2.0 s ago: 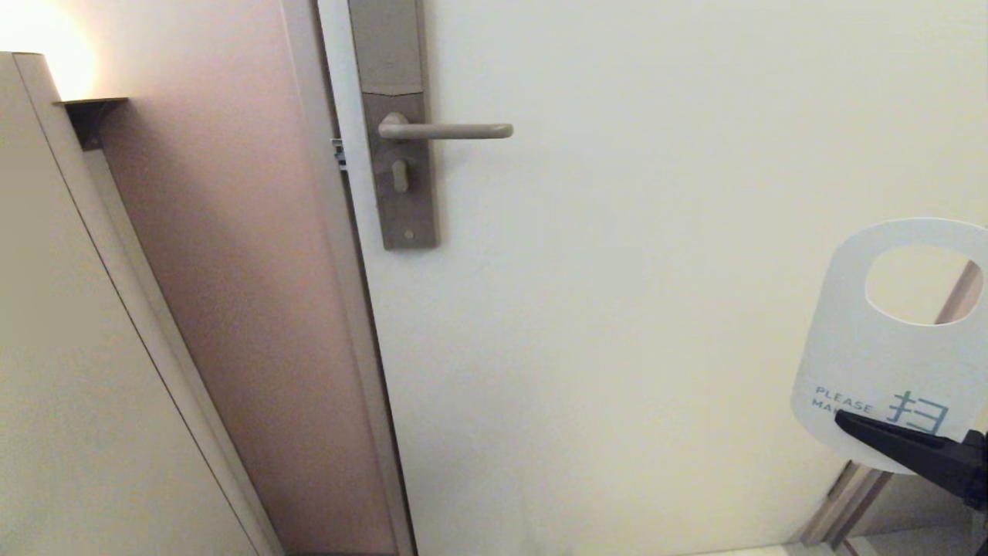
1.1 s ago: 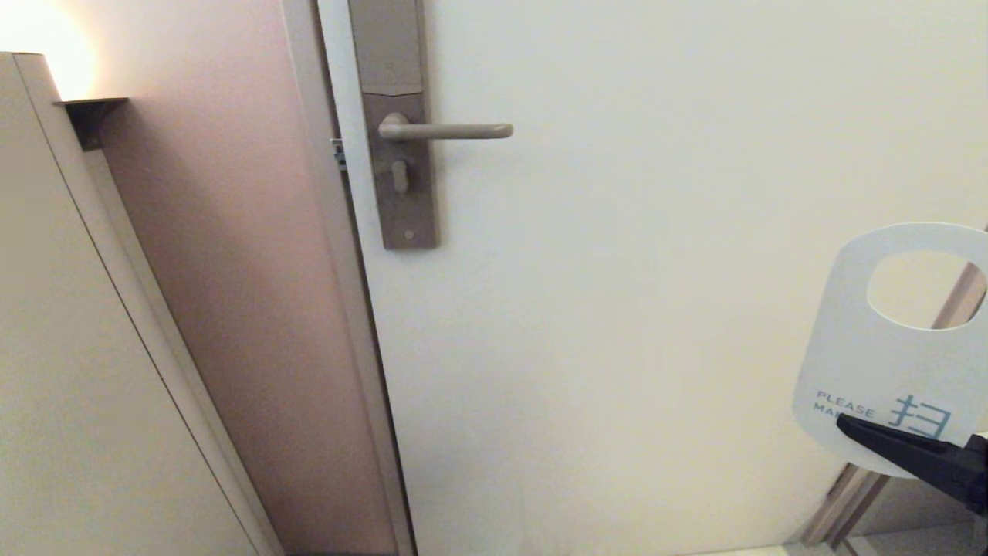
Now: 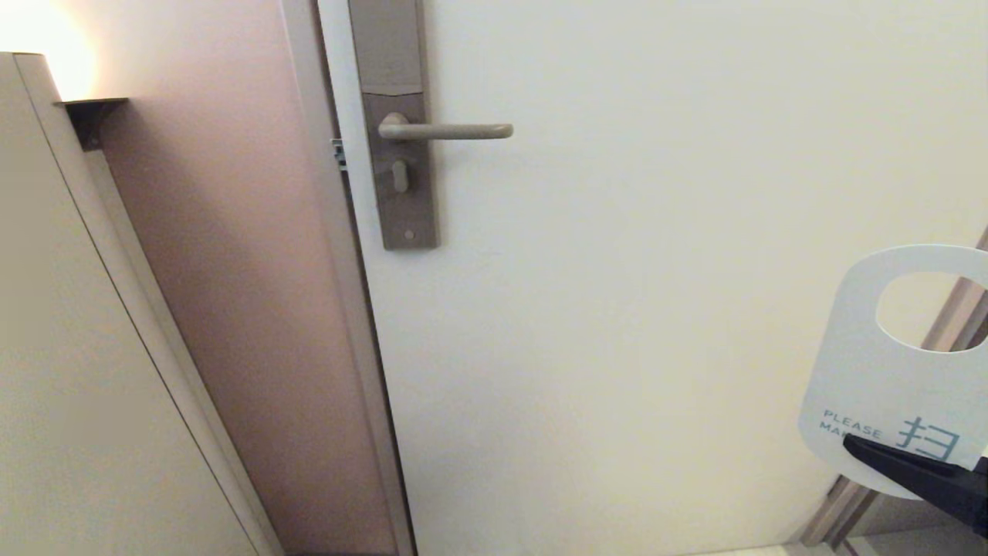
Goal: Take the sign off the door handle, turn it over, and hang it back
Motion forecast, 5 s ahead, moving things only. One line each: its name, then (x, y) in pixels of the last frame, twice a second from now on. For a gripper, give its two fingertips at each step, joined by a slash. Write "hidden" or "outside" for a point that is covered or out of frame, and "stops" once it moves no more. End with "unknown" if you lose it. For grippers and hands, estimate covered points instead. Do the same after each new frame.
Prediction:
blue and white door hanger sign: (908, 372) (906, 378) (904, 384) (898, 360) (890, 316) (878, 279) (868, 245) (835, 186) (751, 173) (667, 159) (608, 152)
robot's right gripper: (846, 434)/(847, 431) (847, 435)/(848, 432) (845, 442)/(846, 440) (841, 456)/(842, 454) (836, 433)/(837, 431) (808, 344)/(809, 343) (800, 318)/(801, 317) (760, 264)/(761, 262) (687, 244)/(687, 242) (616, 229)/(617, 228) (584, 199)/(585, 198)

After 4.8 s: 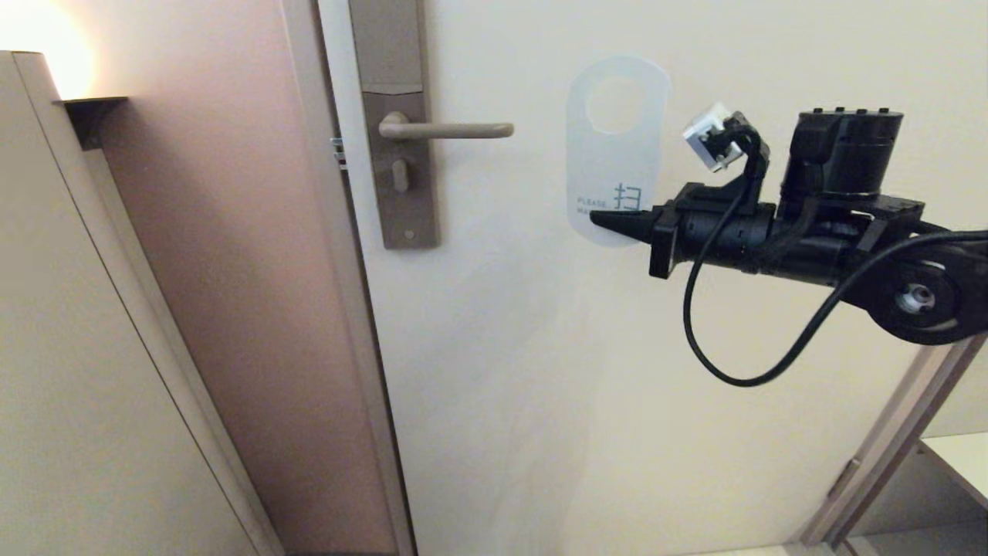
blue and white door hanger sign: (616, 151) (596, 152) (576, 153) (559, 156) (543, 158) (527, 162) (511, 171) (496, 175) (489, 170) (492, 172) (496, 175)
robot's right gripper: (594, 212)/(595, 211) (573, 196)/(575, 195) (559, 194)/(561, 193) (547, 207)/(548, 206) (536, 208)/(538, 208) (514, 212)/(516, 211) (504, 222)/(505, 221) (492, 229)/(493, 228) (478, 221)/(479, 220) (480, 225)/(481, 225) (494, 222)/(496, 221)

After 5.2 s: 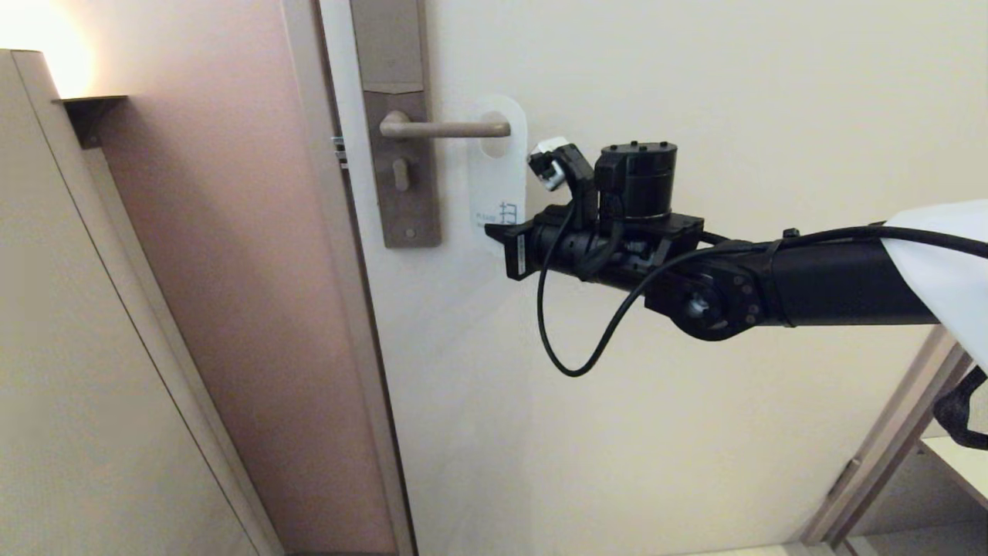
blue and white door hanger sign: (497, 176) (464, 176) (432, 178) (440, 187) (444, 187) (442, 187) (443, 187) (444, 187) (440, 188) (429, 186) (414, 184)
robot's right gripper: (488, 223)/(490, 222) (458, 228)/(460, 227) (424, 229)/(426, 228) (408, 248)/(437, 236) (409, 283)/(462, 255) (470, 269)/(529, 240) (501, 247)/(529, 234) (505, 225)/(506, 225) (457, 192)/(459, 191) (410, 197)/(411, 196) (388, 178)/(390, 178)

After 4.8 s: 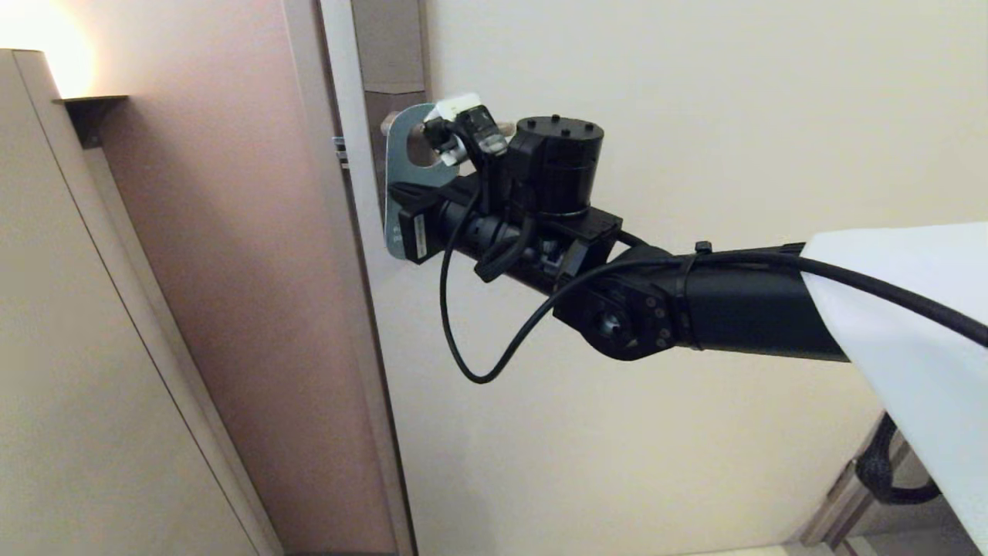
blue and white door hanger sign: (420, 184) (406, 184) (395, 184) stops
robot's right gripper: (395, 181)/(396, 181) (372, 196)/(373, 196) (369, 194)/(370, 194) (392, 187)/(394, 187) (416, 198)/(418, 198) (496, 208)/(497, 208) (684, 203)/(685, 202) (823, 254)/(825, 254) (925, 305)/(927, 305) (967, 418)/(969, 417) (980, 535)/(982, 535)

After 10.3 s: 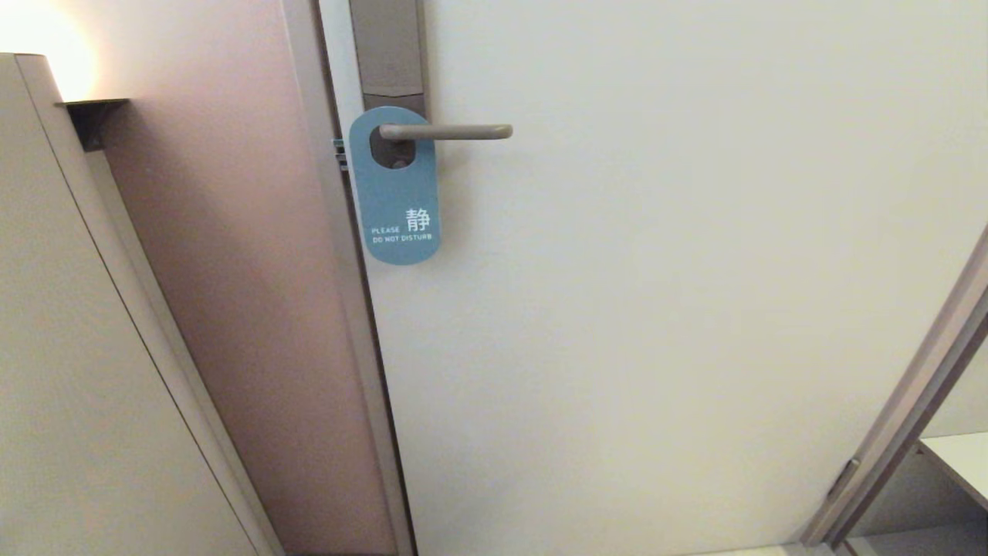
robot's left gripper: outside outside outside outside (4, 336)/(6, 337) (133, 246)/(135, 246) (206, 213)/(208, 213) (259, 193)/(260, 193) (270, 204)/(300, 206) (302, 208)/(334, 218) (331, 210)/(355, 225)

